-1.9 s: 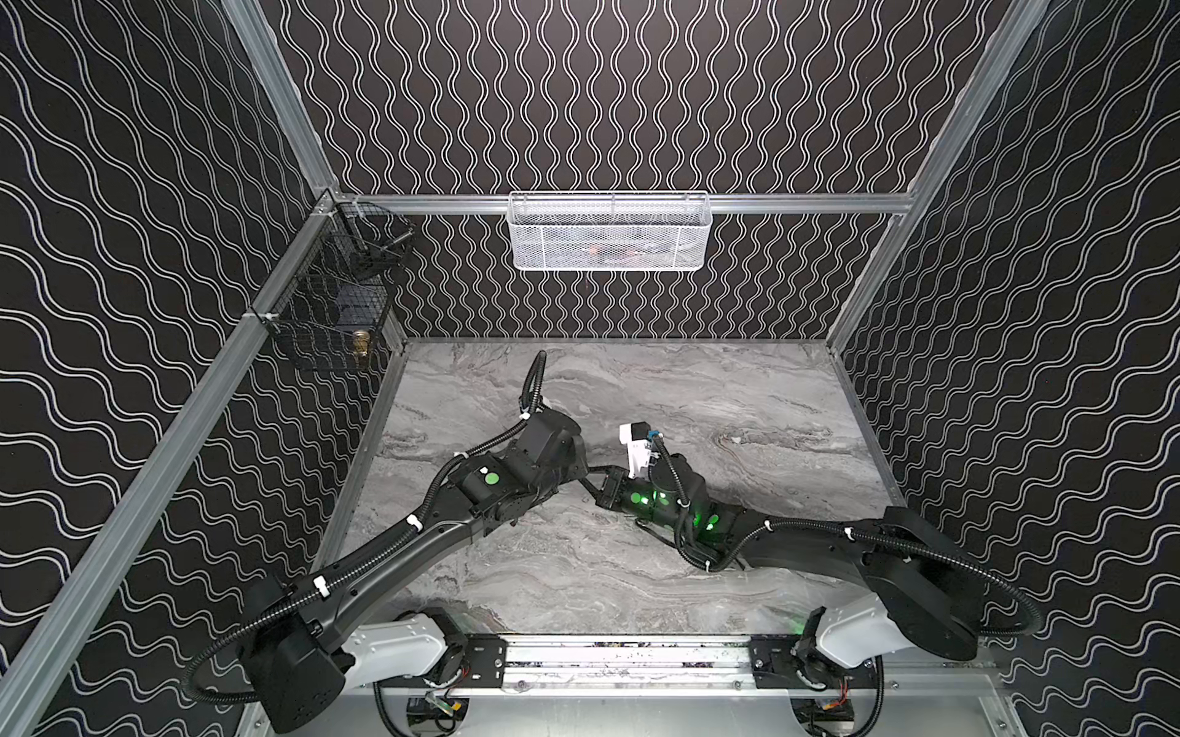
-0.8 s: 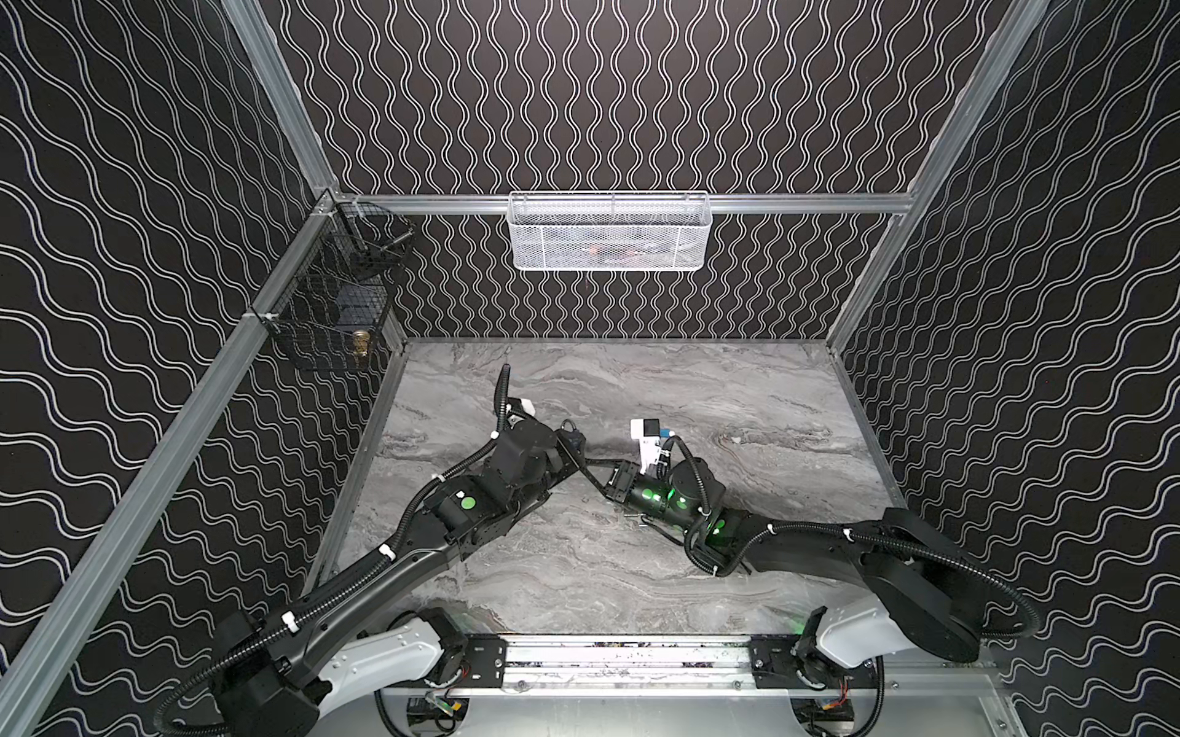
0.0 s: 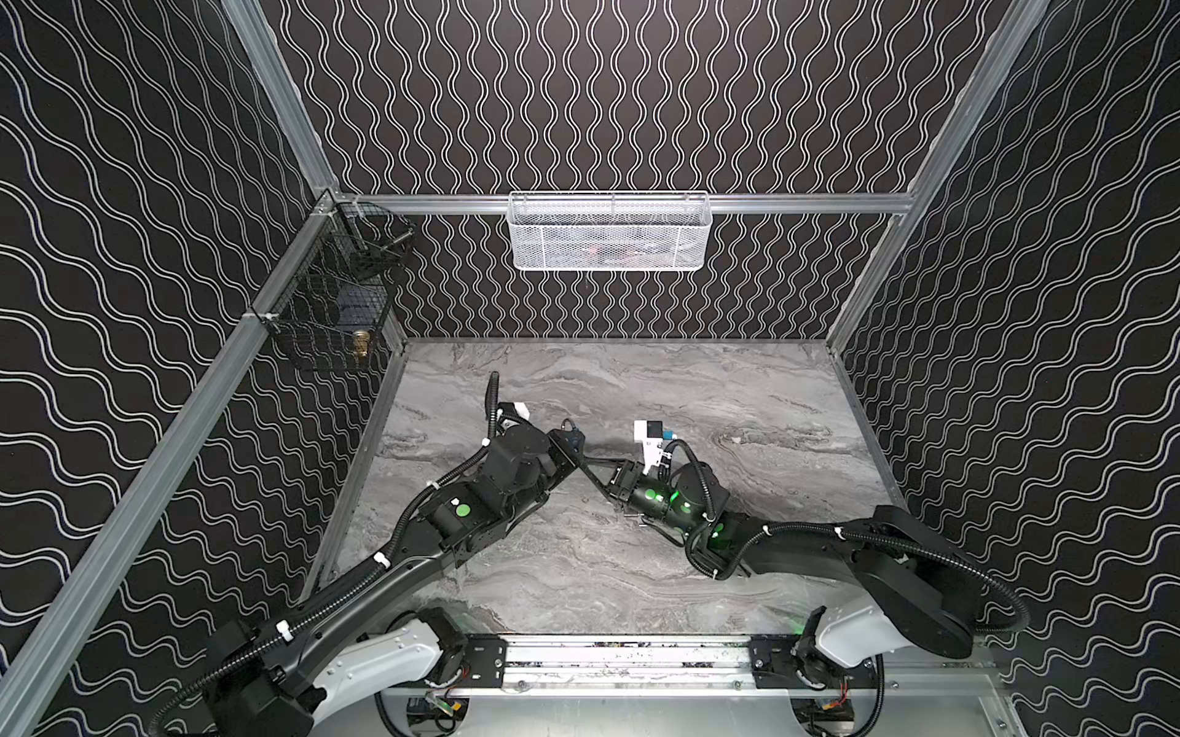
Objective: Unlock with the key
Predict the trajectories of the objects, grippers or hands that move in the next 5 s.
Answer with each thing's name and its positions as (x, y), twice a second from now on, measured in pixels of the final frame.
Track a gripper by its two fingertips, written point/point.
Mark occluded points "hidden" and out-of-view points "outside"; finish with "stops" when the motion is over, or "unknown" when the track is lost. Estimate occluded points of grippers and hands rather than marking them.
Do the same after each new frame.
blue padlock: (570, 439) (570, 439) (568, 442) (568, 439) (568, 437) (557, 442) (559, 453) (570, 467) stops
left gripper: (568, 439)/(581, 446) (568, 439)/(581, 446) (564, 442)/(577, 449) (565, 440)/(578, 447) (564, 439)/(577, 446) (551, 447)/(568, 451) (551, 459)/(569, 462) (563, 468)/(581, 476) stops
right gripper: (579, 459)/(581, 464) (579, 459)/(581, 464) (575, 462)/(577, 468) (576, 461)/(578, 466) (578, 462)/(579, 468) (583, 469)/(583, 475) (590, 456)/(591, 462) (583, 444)/(585, 450) (578, 435)/(580, 441) (582, 430)/(586, 437) (585, 429)/(589, 436)

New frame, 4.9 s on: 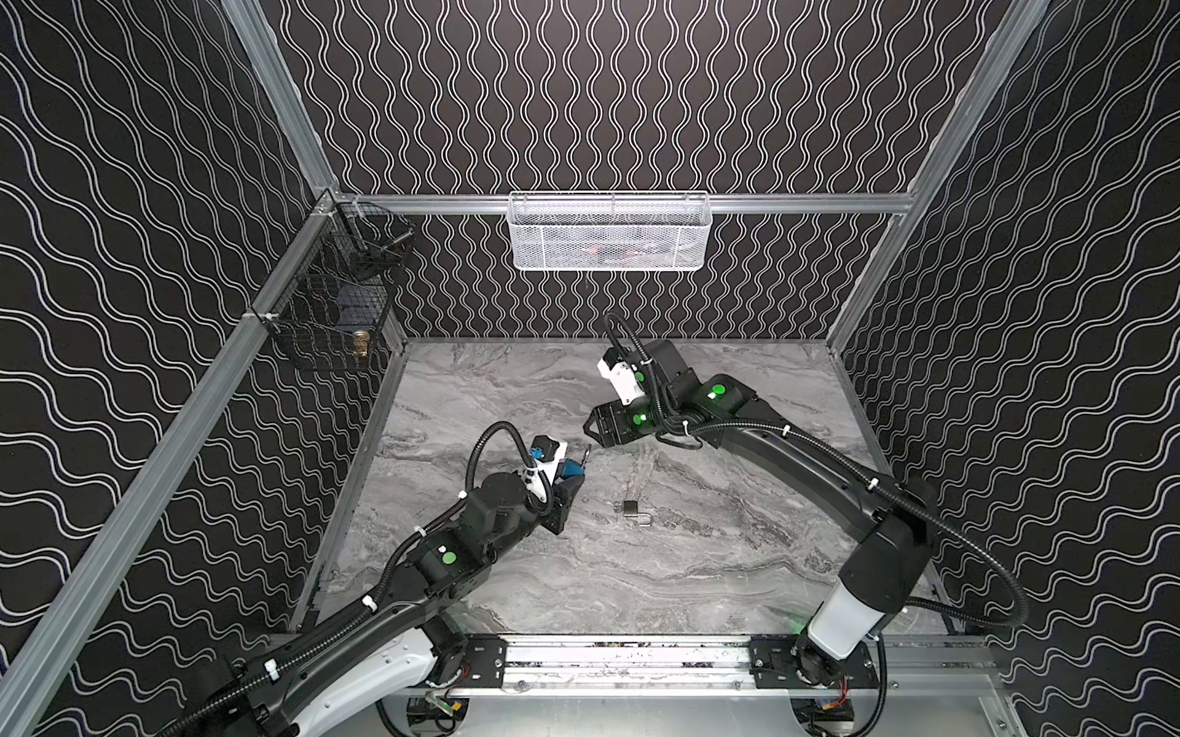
blue padlock: (573, 466) (575, 463) (579, 464) (581, 463) (579, 455) hidden hidden hidden hidden (592, 481) (592, 481)
left gripper: (564, 468)/(583, 475) (566, 465)/(584, 472) (569, 464)/(588, 475) (571, 463)/(590, 472) (567, 457)/(584, 465) (593, 464)/(604, 471) (611, 472)/(619, 478) (611, 476)/(622, 481) (612, 477)/(624, 481) (592, 460)/(603, 467) (482, 454)/(495, 459)
right gripper: (584, 427)/(588, 435) (588, 433)/(592, 438) (588, 428)/(592, 433) (592, 438)/(595, 443) (629, 450)/(633, 455) (671, 461)/(675, 467) (693, 465)/(697, 470) (697, 461)/(700, 468) (704, 455)/(706, 463) (731, 437)/(735, 445) (784, 465)/(788, 474)

